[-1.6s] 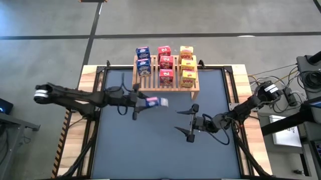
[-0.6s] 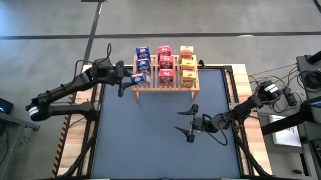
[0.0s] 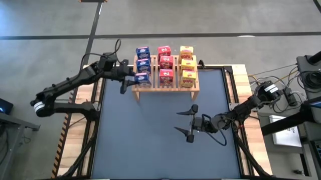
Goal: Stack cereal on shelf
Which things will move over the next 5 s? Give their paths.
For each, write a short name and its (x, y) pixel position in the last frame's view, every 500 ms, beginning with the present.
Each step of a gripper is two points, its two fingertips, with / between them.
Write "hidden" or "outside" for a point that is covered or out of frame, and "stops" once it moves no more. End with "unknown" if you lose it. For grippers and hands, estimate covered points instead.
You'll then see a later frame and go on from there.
robot's left gripper: (139, 77)/(139, 83) (139, 76)/(139, 82) (139, 75)/(139, 83) (133, 73)/(133, 82) (125, 80)/(126, 85) (122, 88)/(122, 90) (126, 93)/(126, 94) (123, 95)/(123, 96) (123, 98)/(123, 99) (125, 100)/(125, 101) (126, 101)/(126, 102)
robot's right gripper: (174, 126)/(176, 113) (174, 126)/(176, 114) (174, 126)/(176, 114) (174, 126)/(176, 114) (183, 120)/(185, 108) (197, 109)/(197, 106) (206, 108)/(206, 108) (210, 104)/(210, 104) (207, 108)/(207, 108) (205, 110)/(205, 110) (204, 111)/(204, 111)

